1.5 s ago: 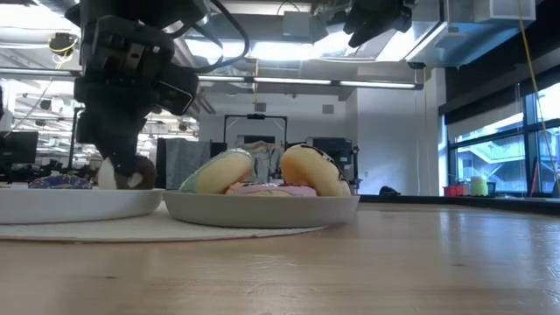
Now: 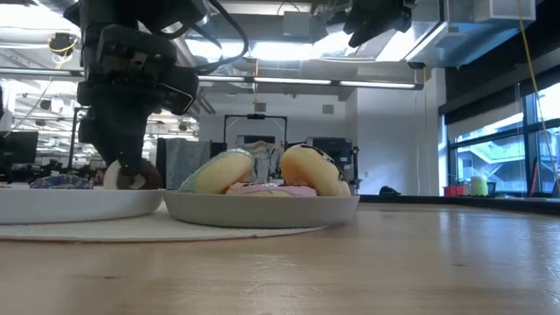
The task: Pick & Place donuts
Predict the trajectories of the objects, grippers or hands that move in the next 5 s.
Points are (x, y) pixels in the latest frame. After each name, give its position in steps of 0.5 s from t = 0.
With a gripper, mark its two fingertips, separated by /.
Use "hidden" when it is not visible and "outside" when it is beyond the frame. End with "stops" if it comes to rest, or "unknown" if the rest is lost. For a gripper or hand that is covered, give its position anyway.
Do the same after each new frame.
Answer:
brown and white donut: (132, 179) (130, 182) (129, 191) (128, 197) stops
robot's left gripper: (128, 181)/(133, 173) (124, 185)/(131, 175) (117, 189)/(127, 183) (112, 190)/(123, 185) (139, 126)/(148, 113) (173, 60)/(174, 41) (154, 38)/(144, 12) (145, 37)/(132, 13) (154, 71)/(147, 51) (155, 73)/(148, 55) (155, 73)/(148, 55)
robot's right gripper: (345, 34)/(350, 46) (345, 34)/(350, 46) (345, 34)/(350, 46) (345, 34)/(350, 46) (355, 32)/(356, 44) (393, 36)/(393, 54) (408, 33)/(404, 52) (423, 53)/(419, 71) (426, 73)/(423, 89) (429, 77)/(426, 89) (443, 66)/(436, 78)

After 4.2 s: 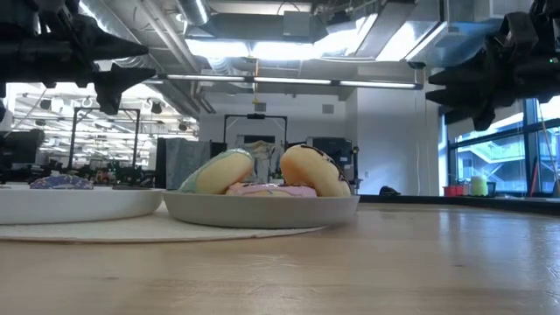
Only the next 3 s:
robot's right gripper: (427, 82)/(424, 97) (432, 73)/(429, 85) (443, 65)/(437, 78) stops

